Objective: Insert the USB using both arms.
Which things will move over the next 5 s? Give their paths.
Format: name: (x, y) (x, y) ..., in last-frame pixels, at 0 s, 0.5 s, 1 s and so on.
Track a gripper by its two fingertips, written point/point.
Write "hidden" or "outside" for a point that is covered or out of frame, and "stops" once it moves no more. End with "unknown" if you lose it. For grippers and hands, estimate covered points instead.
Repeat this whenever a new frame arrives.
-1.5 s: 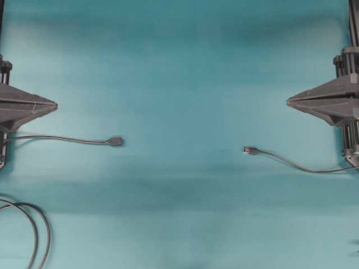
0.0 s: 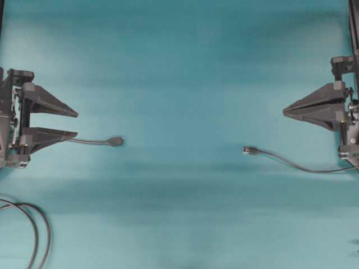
left gripper: (78, 115)/(77, 134) (87, 120)/(86, 141) (96, 125)/(94, 147) (103, 128)/(102, 150) (108, 129)/(107, 151) (109, 130)/(108, 151) (111, 130)/(110, 152) (111, 131)/(110, 153) (113, 132)/(112, 152) (116, 133)/(115, 148) (116, 135)/(116, 145)
right gripper: (283, 111)/(283, 114) (276, 124)/(276, 127) (269, 138)/(269, 141) (266, 139)/(265, 150) (259, 138)/(256, 155) (254, 141)/(251, 157) (253, 142)/(250, 157) (253, 142)/(250, 156) (253, 144)/(251, 155) (253, 146)/(251, 154) (253, 147)/(251, 154)

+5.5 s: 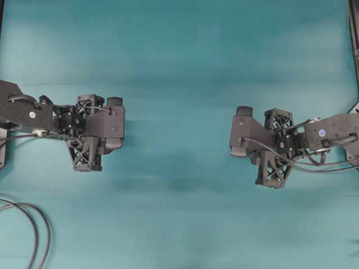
black female USB socket: hidden hidden (112, 142) (93, 139) (101, 139) (109, 139) (125, 143) (149, 119) (164, 112) (172, 110) (179, 117)
male USB plug with metal tip: hidden hidden hidden (256, 111) (259, 104) (262, 97) (263, 94) (259, 90) (249, 84) (231, 93) (215, 101)
left gripper: (115, 137)/(114, 146) (115, 137)/(114, 146) (113, 138)/(112, 147) (95, 135)/(94, 145) (103, 136)/(102, 145) (110, 137)/(110, 145) (126, 140)/(124, 146) (150, 116)/(147, 121) (165, 109)/(162, 114) (174, 107)/(170, 112) (181, 115)/(177, 119)
right gripper: (253, 147)/(251, 154) (253, 147)/(252, 154) (254, 130)/(254, 137) (259, 108)/(259, 114) (261, 100)/(260, 107) (264, 91)/(262, 100) (266, 88)/(263, 97) (263, 83)/(260, 91) (252, 77)/(250, 85) (234, 86)/(232, 94) (218, 94)/(216, 102)

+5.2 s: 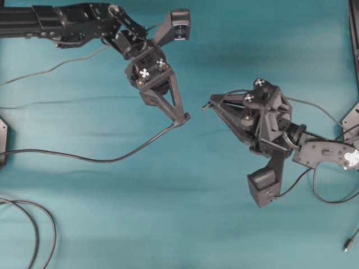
black female USB socket: (182, 119) (185, 122) (185, 122) (185, 122) (187, 122) (187, 122) (188, 123) (189, 120) (190, 119) (190, 118) (192, 115)
male USB plug with metal tip: (209, 105) (207, 108) (201, 113) (201, 113) (201, 112) (201, 113) (200, 113) (201, 111) stops
left gripper: (183, 118)/(180, 122) (186, 120)/(182, 124) (186, 120)/(182, 124) (187, 120)/(183, 125) (188, 120)/(185, 125) (189, 121)/(185, 125) (189, 121)/(186, 125) (191, 119)/(187, 123) (192, 117)/(189, 121) (193, 116)/(190, 120) (196, 112)/(192, 117)
right gripper: (212, 97)/(210, 105) (210, 100)/(208, 108) (204, 104)/(203, 112) (204, 104)/(202, 112) (204, 103)/(202, 111) (203, 104)/(201, 112) (202, 104)/(200, 112) (203, 102)/(201, 110) (203, 101)/(202, 109) (203, 102)/(201, 110) (202, 104)/(202, 110)

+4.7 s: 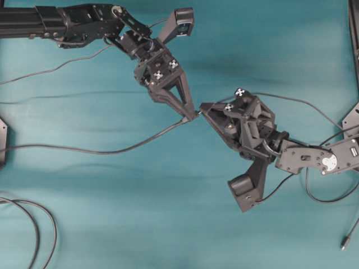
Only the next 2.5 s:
right gripper: (201, 104)/(201, 110) (202, 104)/(202, 110) (202, 105)/(201, 112) (202, 105)/(202, 117) (203, 105)/(203, 122) (204, 105)/(204, 126)

